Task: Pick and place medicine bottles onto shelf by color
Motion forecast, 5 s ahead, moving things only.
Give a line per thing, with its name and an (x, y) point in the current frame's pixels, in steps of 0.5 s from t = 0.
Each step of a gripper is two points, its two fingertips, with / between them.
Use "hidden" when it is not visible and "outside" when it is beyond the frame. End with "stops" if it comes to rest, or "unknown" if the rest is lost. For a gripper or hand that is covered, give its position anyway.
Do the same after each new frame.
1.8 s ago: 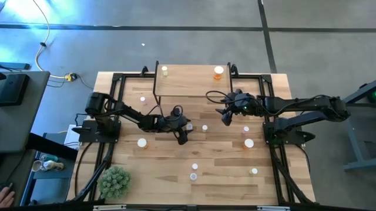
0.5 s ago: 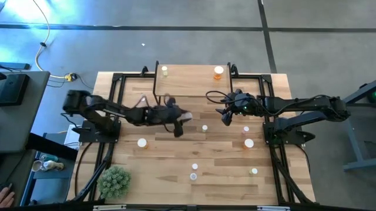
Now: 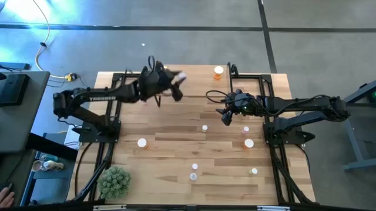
robot's left gripper: (182, 72)/(185, 77) (182, 69)/(185, 73) (181, 70)/(185, 73) (181, 70)/(185, 73) (180, 70)/(185, 74) (181, 66)/(187, 71) (182, 61)/(189, 66) (187, 76)/(191, 84) (191, 104)/(193, 112) (186, 115)/(189, 123) (189, 114)/(190, 123)
robot's right gripper: (216, 109)/(220, 101) (216, 109)/(220, 101) (216, 109)/(220, 101) (216, 109)/(220, 101) (216, 109)/(220, 101) (216, 109)/(220, 101) (216, 110)/(221, 102) (218, 111)/(222, 103) (218, 111)/(223, 104) (226, 108)/(230, 101) (235, 99)/(240, 92)

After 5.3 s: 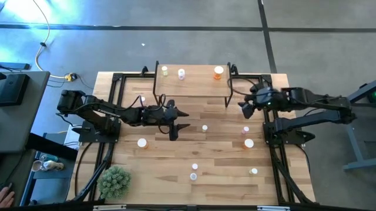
robot's left gripper: (189, 116)/(190, 125) (189, 118)/(190, 127) (189, 118)/(190, 127) (191, 117)/(192, 126) (191, 120)/(191, 129) (191, 120)/(191, 129) (191, 120)/(191, 129) (188, 128)/(187, 136) (186, 132)/(184, 141) stops
robot's right gripper: (239, 104)/(245, 98) (239, 115)/(247, 110) (240, 123)/(247, 118) (239, 121)/(246, 116) (243, 121)/(250, 116) (243, 124)/(251, 119) (244, 127)/(252, 122) (245, 130)/(254, 126) (244, 132)/(252, 127) (242, 132)/(251, 128) (242, 130)/(249, 128)

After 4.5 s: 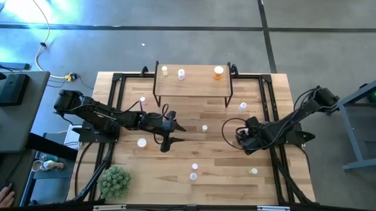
pink medicine bottle: (245, 130) (245, 130) (244, 131) hidden (220, 118) (214, 110) hidden hidden hidden hidden hidden
robot's left gripper: (186, 132)/(184, 140) (186, 131)/(185, 140) (186, 130)/(185, 139) (185, 123)/(185, 132) (184, 120)/(185, 128) stops
robot's right gripper: (242, 132)/(251, 128) (242, 130)/(249, 128) (243, 130)/(247, 128) (237, 131)/(241, 129) (222, 123)/(225, 121) (210, 113)/(213, 109) (209, 89)/(212, 86) (211, 57)/(215, 54) (200, 66)/(203, 64) (199, 76)/(202, 73) (199, 75)/(202, 73)

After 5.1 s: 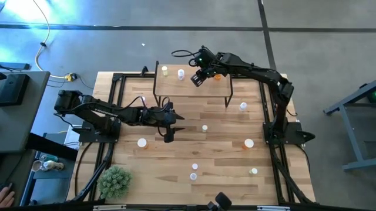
robot's left gripper: (184, 120)/(184, 128) (184, 120)/(184, 128) (183, 121)/(184, 129) (184, 120)/(184, 128) (182, 110)/(184, 121) (173, 114)/(174, 125) (157, 126)/(156, 138) (150, 131)/(151, 142) (146, 132)/(147, 144) (143, 134)/(144, 146) (138, 138)/(140, 149)
robot's right gripper: (199, 75)/(202, 73) (197, 76)/(202, 72) (199, 70)/(204, 65) (204, 80)/(207, 74) (212, 77)/(215, 70) (222, 73)/(226, 67) (230, 82)/(234, 77) (231, 88)/(236, 83) stops

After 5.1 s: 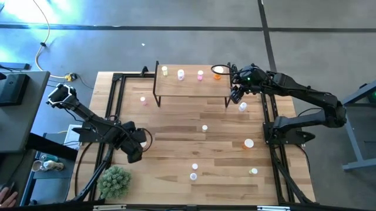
orange medicine bottle: (143, 144) (143, 144) (143, 144) (144, 144) (149, 144) (155, 142) (163, 135) (169, 128) (175, 121) (179, 116) (181, 114)
robot's left gripper: (138, 138)/(141, 149) (139, 138)/(142, 149) (141, 136)/(145, 146) (142, 138)/(144, 146) (145, 140)/(147, 147) (155, 138)/(156, 145) (164, 132)/(164, 139) (170, 124)/(171, 131) (176, 115)/(177, 122) (180, 112)/(181, 120) (181, 110)/(182, 118)
robot's right gripper: (231, 88)/(235, 83) (231, 88)/(235, 83) (230, 88)/(235, 83) (230, 88)/(235, 83) (232, 89)/(236, 84) (230, 93)/(234, 89) (226, 92)/(230, 87) (220, 97)/(225, 88) (207, 110)/(208, 98) (191, 120)/(190, 108) (184, 121)/(184, 109)

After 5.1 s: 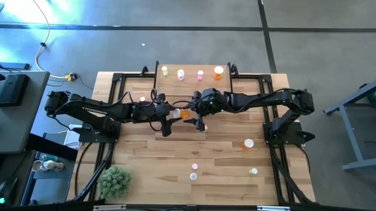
orange medicine bottle: (181, 114) (181, 114) (181, 114) (184, 111) (188, 107) (189, 110) (190, 111) (201, 101) (213, 88) (217, 84) (217, 85)
robot's left gripper: (181, 109)/(182, 117) (181, 109)/(182, 117) (181, 109)/(182, 117) (180, 106)/(183, 117) (179, 103)/(183, 114) (180, 100)/(184, 112) stops
robot's right gripper: (183, 122)/(183, 110) (183, 119)/(183, 110) (183, 119)/(183, 112) (184, 118)/(184, 112) (189, 112)/(190, 105) (191, 117)/(191, 110) (190, 118)/(191, 111) (194, 110)/(195, 103) (211, 93)/(214, 86) (213, 88)/(217, 84) (214, 87)/(219, 85)

